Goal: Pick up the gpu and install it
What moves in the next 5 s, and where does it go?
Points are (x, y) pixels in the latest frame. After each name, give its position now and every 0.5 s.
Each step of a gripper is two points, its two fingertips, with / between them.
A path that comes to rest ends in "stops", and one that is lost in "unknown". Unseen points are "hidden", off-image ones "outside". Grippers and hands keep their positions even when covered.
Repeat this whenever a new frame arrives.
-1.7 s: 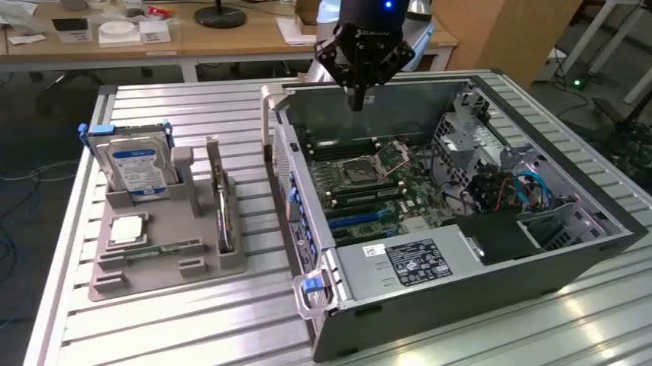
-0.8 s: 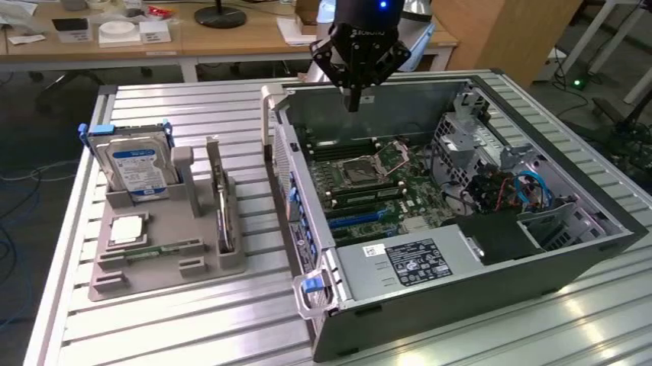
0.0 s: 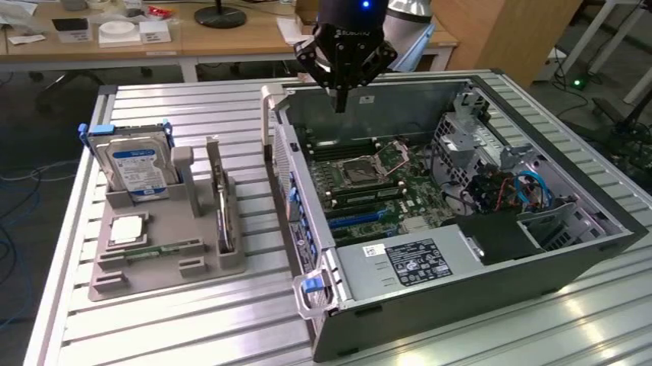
gripper: (337, 110)/(336, 110) (330, 110)/(330, 110) (324, 111)/(324, 111) (318, 111)/(317, 111) (311, 112)/(311, 112) (304, 113)/(304, 113) (297, 113)/(297, 113) (290, 114)/(290, 114) (283, 114)/(283, 114) (276, 115)/(276, 115) (268, 116)/(268, 116)

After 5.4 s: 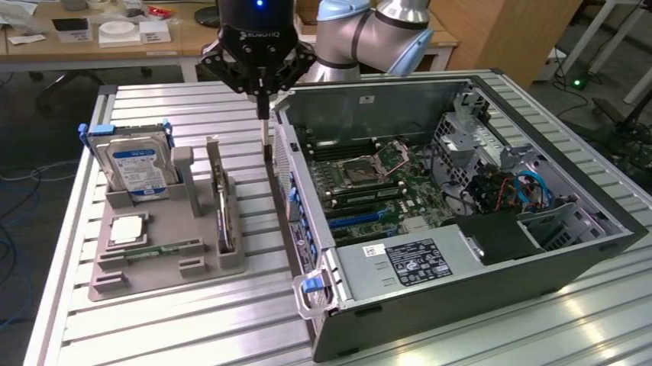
gripper: (262, 116)/(262, 116) (254, 117)/(253, 117) (246, 118)/(245, 118) (237, 119)/(237, 119) (228, 119)/(228, 119) (219, 120)/(218, 120) (209, 121)/(209, 121) (201, 122)/(200, 122) stops

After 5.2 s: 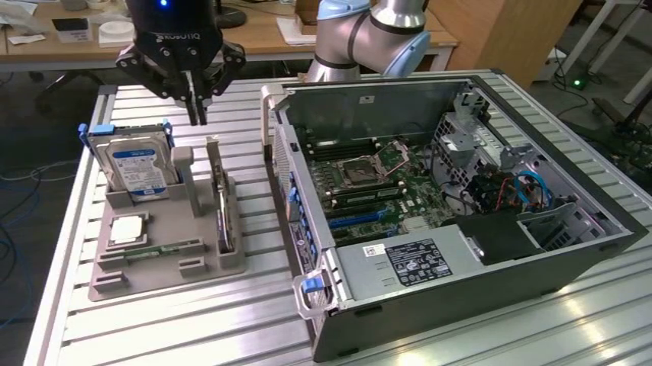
gripper: (200, 122)/(198, 122) (208, 122)/(190, 123) (215, 120)/(182, 122) (223, 118)/(173, 120) (225, 118)/(170, 122) (226, 121)/(171, 125) (227, 125)/(172, 130) (228, 129)/(173, 133) (231, 132)/(177, 136) (232, 136)/(178, 140) (232, 140)/(179, 144)

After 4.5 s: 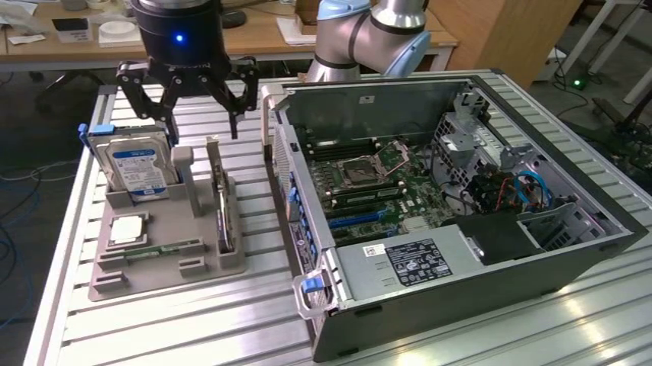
gripper: (232, 136)/(178, 140) (232, 140)/(179, 144) (232, 143)/(180, 147) (232, 146)/(180, 150) (232, 149)/(181, 153) (232, 154)/(181, 157) (232, 155)/(181, 160) (232, 156)/(181, 161) (232, 160)/(181, 165) (232, 163)/(182, 168) (232, 167)/(183, 172)

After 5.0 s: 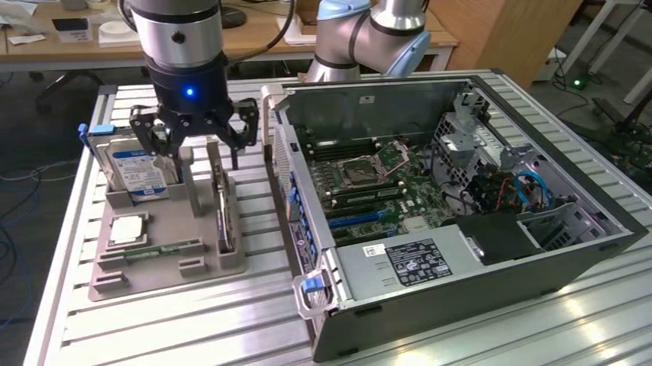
gripper: (232, 167)/(183, 172) (233, 170)/(183, 175) (233, 173)/(184, 178) (233, 176)/(185, 181) (234, 178)/(186, 184) (234, 180)/(186, 186) (234, 182)/(187, 187) (234, 182)/(187, 187) (234, 182)/(187, 187) (235, 182)/(188, 188) (239, 182)/(193, 188)

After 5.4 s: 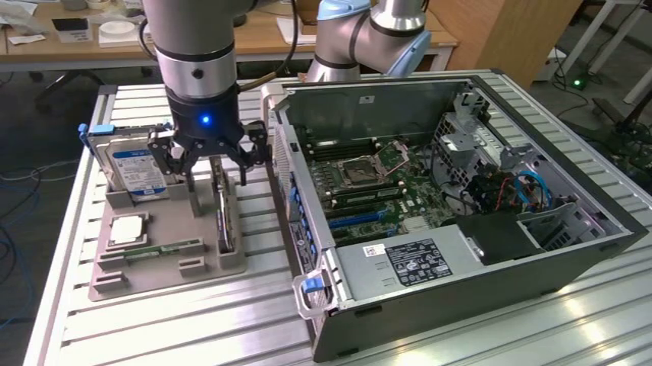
gripper: (241, 183)/(194, 188) (240, 184)/(194, 189) (240, 186)/(195, 191) (240, 189)/(195, 194) (240, 191)/(195, 196) (240, 194)/(195, 199) (241, 197)/(196, 201) (241, 199)/(196, 204) (241, 202)/(197, 206) (241, 204)/(198, 209) (242, 208)/(199, 213)

